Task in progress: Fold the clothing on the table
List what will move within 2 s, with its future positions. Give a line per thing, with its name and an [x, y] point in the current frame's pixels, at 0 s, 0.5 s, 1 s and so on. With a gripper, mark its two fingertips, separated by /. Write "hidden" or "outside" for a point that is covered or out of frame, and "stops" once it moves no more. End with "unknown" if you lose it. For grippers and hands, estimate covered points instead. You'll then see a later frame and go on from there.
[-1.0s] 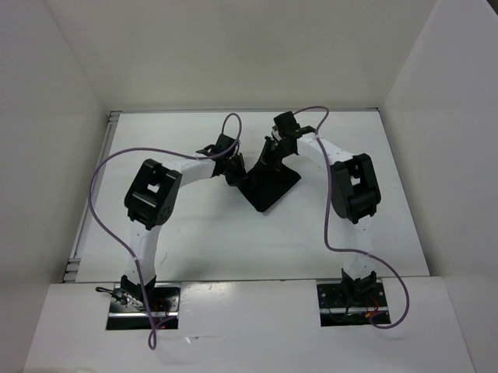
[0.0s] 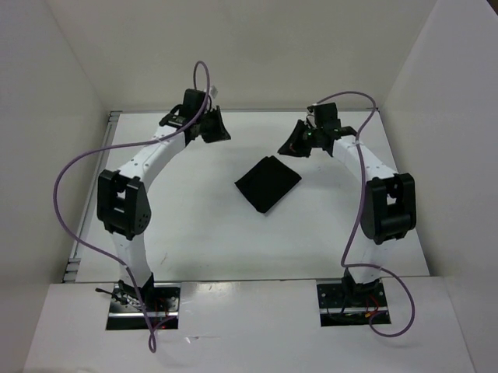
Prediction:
robot's left gripper: [231, 138]/[231, 138] [252, 198]/[252, 198] [250, 190]/[250, 190] [246, 182]/[246, 182] [221, 175]/[239, 173]
robot's right gripper: [279, 152]/[279, 152] [281, 180]/[281, 180] [282, 189]/[282, 189] [298, 174]/[298, 174] [325, 166]/[333, 176]

